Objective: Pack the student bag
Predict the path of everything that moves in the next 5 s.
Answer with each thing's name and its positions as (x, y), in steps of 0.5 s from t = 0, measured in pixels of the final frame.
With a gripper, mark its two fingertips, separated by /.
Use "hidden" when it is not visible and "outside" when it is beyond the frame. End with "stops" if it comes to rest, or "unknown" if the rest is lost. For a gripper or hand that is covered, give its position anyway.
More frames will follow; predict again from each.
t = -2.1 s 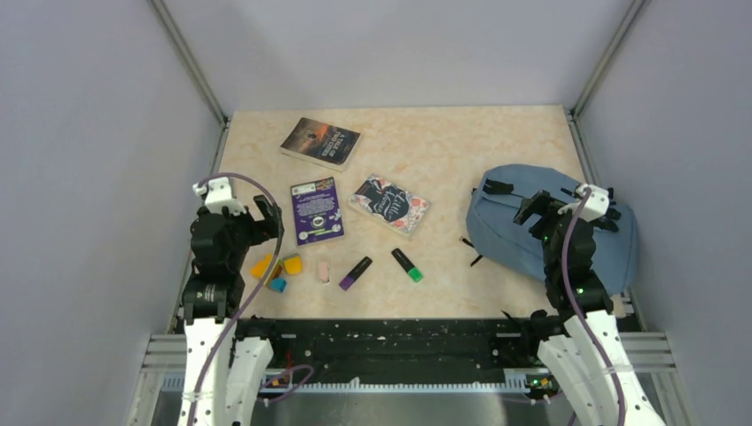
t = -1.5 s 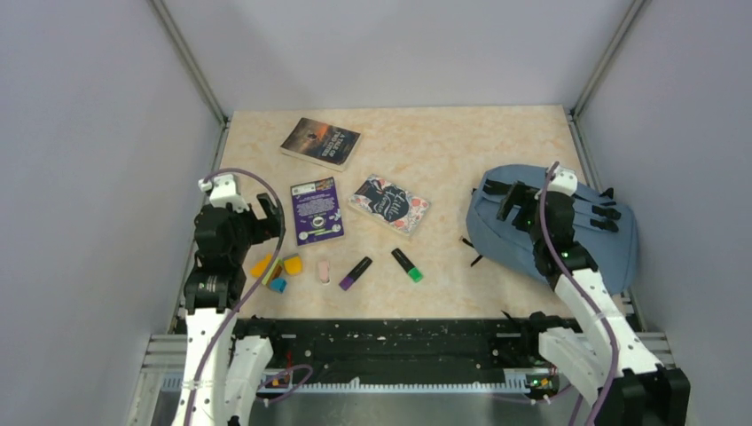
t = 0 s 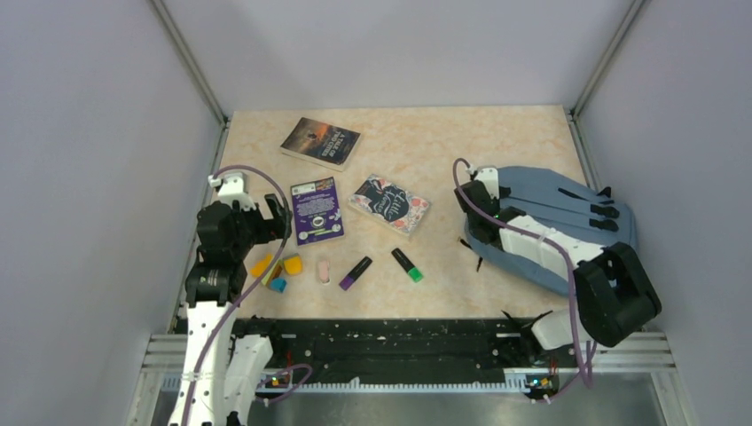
blue backpack: (551, 228) (541, 226) (514, 214) (485, 203) (479, 204) (472, 205) (465, 207) (452, 206) (429, 191) (426, 191) (421, 185)
robot's left gripper: (256, 217)/(289, 212) (254, 216)/(288, 212) (271, 213)/(300, 213) (329, 209)/(352, 213) (402, 213)/(418, 218) (434, 220)/(449, 221) (453, 219)/(453, 219) (440, 215)/(440, 215) (431, 191)/(431, 191) (429, 190)/(429, 190) (434, 183)/(434, 183)
robot's right gripper: (485, 220)/(485, 220) (484, 209)/(484, 209) (464, 200)/(464, 200) (444, 184)/(444, 184) (428, 196)/(428, 196) (429, 197)/(429, 197) (438, 197)/(438, 197) (445, 198)/(471, 185) (437, 221)/(459, 193) (426, 224)/(448, 192) (418, 224)/(442, 193)

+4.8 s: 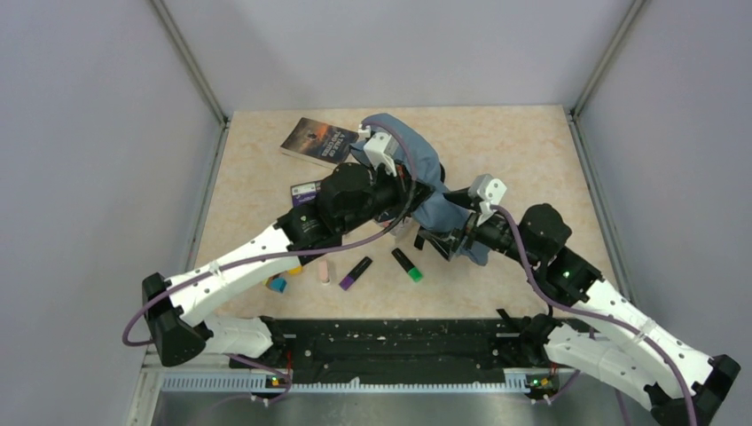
blue backpack: (422, 188) (419, 179) (422, 177) (420, 183) (421, 184) (423, 185) (424, 186) (426, 187) (427, 193) (423, 203) (425, 209)
robot's left gripper: (432, 186)/(432, 186) (436, 180)/(436, 180) (390, 155)/(416, 187) (390, 189)/(407, 217) (396, 175)/(412, 195) (416, 186)/(421, 195) (413, 178)/(413, 178) (372, 144)/(372, 144) (393, 152)/(393, 152) (400, 159)/(400, 159) (394, 161)/(394, 161)
robot's right gripper: (419, 229)/(439, 196) (431, 200)/(440, 193) (439, 184)/(440, 184) (433, 193)/(433, 193) (432, 197)/(432, 196) (434, 196)/(434, 196) (441, 188)/(441, 188) (441, 189)/(446, 186) (440, 200)/(472, 174) (417, 188)/(447, 164) (427, 175)/(427, 175)

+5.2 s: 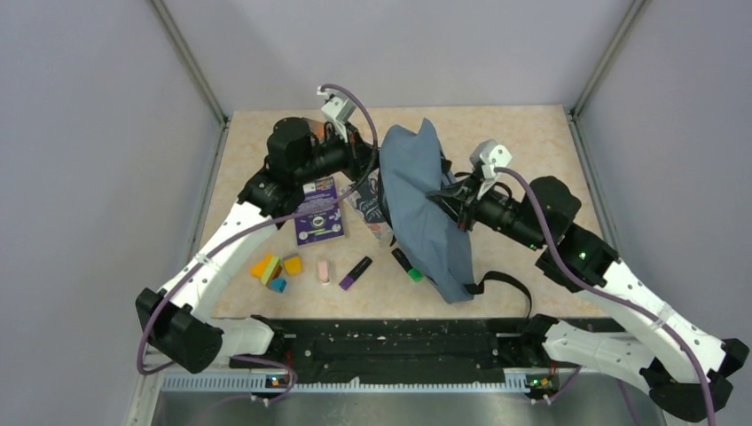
blue backpack: (425, 212) (425, 234) (432, 235) (431, 236) (431, 237) (429, 239) (430, 244) (436, 253) (440, 259) (417, 232) (387, 203)
robot's left gripper: (388, 155)/(388, 155) (388, 156)/(388, 156) (388, 165)/(388, 165) (387, 168)/(387, 168) (387, 167)/(387, 167) (388, 169)/(388, 169) (385, 169)/(385, 169) (392, 190)/(392, 190) (408, 202)/(408, 202) (399, 158)/(399, 158) (388, 145)/(388, 145)
robot's right gripper: (428, 191)/(428, 191) (425, 217)/(425, 217) (436, 205)/(446, 191) (411, 190)/(441, 176) (392, 179)/(421, 169) (394, 173)/(396, 172) (411, 184)/(411, 184) (409, 210)/(409, 210) (417, 211)/(417, 211) (425, 165)/(425, 165) (425, 145)/(425, 145)

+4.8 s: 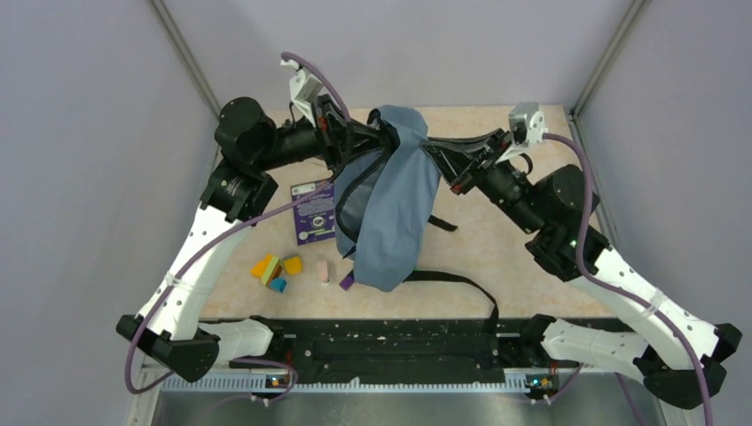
blue backpack: (387, 200) (389, 209) (391, 207) (393, 206) (394, 206) (394, 206) (397, 203) (399, 200) (398, 201) (400, 202) (408, 206)
robot's left gripper: (387, 137)/(387, 137) (396, 157)/(396, 157) (398, 147)/(398, 147) (397, 146)/(397, 146) (366, 136)/(382, 144) (373, 155)/(391, 174) (389, 182)/(390, 182) (350, 178)/(350, 178) (327, 175)/(327, 175) (335, 177)/(335, 177) (362, 176)/(362, 176)
robot's right gripper: (425, 138)/(425, 138) (438, 161)/(461, 157) (443, 165)/(479, 154) (416, 181)/(447, 170) (432, 178)/(432, 178) (432, 177)/(432, 177) (433, 175)/(433, 175) (459, 171)/(459, 171) (475, 180)/(475, 180) (474, 184)/(481, 185) (467, 175)/(498, 165)

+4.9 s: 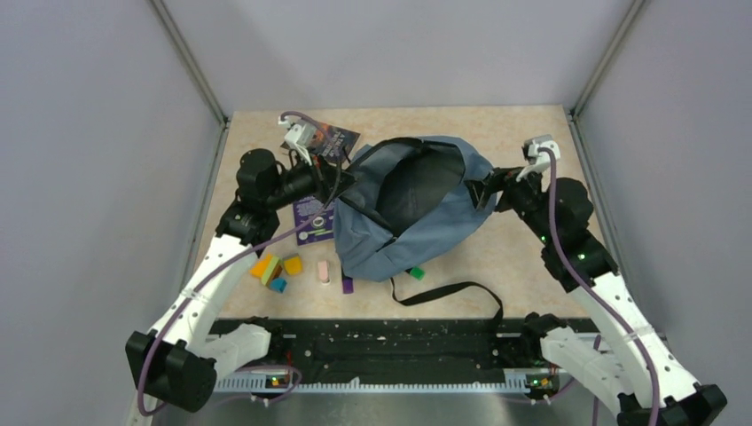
purple-capped highlighter: (347, 273) (347, 273) (346, 273) (344, 274) (344, 274) (343, 274) (342, 275) (339, 276) stops
robot's left gripper: (358, 176)/(358, 176) (364, 175)/(364, 175) (364, 179)/(364, 179) (373, 163)/(390, 174) (399, 136)/(424, 150) (412, 153)/(412, 153) (351, 151)/(351, 151) (340, 149)/(340, 149) (356, 152)/(356, 152) (359, 153)/(359, 153) (378, 144)/(378, 144)
robot's right gripper: (467, 177)/(498, 169) (452, 172)/(482, 159) (450, 155)/(470, 142) (451, 153)/(451, 153) (449, 155)/(449, 155) (454, 153)/(454, 153) (483, 157)/(483, 157) (485, 159)/(495, 159) (447, 162)/(471, 145) (410, 187)/(427, 164) (438, 162)/(438, 162)

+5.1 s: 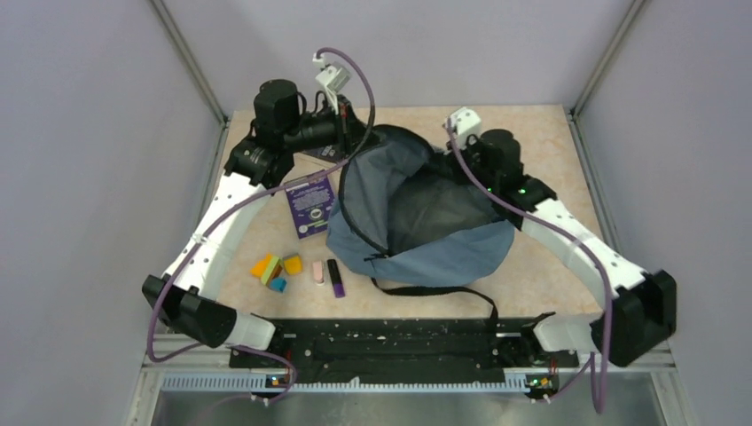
blue backpack: (417, 212) (459, 192) (469, 211) (463, 210) (462, 211) (458, 200) stops
robot's left gripper: (383, 138)/(383, 138) (443, 126)/(443, 126) (460, 134)/(464, 137) (439, 121)/(457, 135) (403, 140)/(423, 157) (358, 195)/(384, 201) (338, 201)/(366, 202) (314, 211)/(342, 205) (293, 223)/(321, 211) (334, 203)/(353, 191) (347, 198)/(359, 187)
robot's right gripper: (447, 156)/(447, 156) (523, 176)/(523, 176) (519, 197)/(524, 199) (499, 192)/(528, 204) (469, 179)/(499, 185) (445, 176)/(470, 180) (457, 173)/(486, 174) (468, 172)/(501, 172) (457, 171)/(488, 170) (404, 193)/(432, 184) (407, 190)/(435, 182)

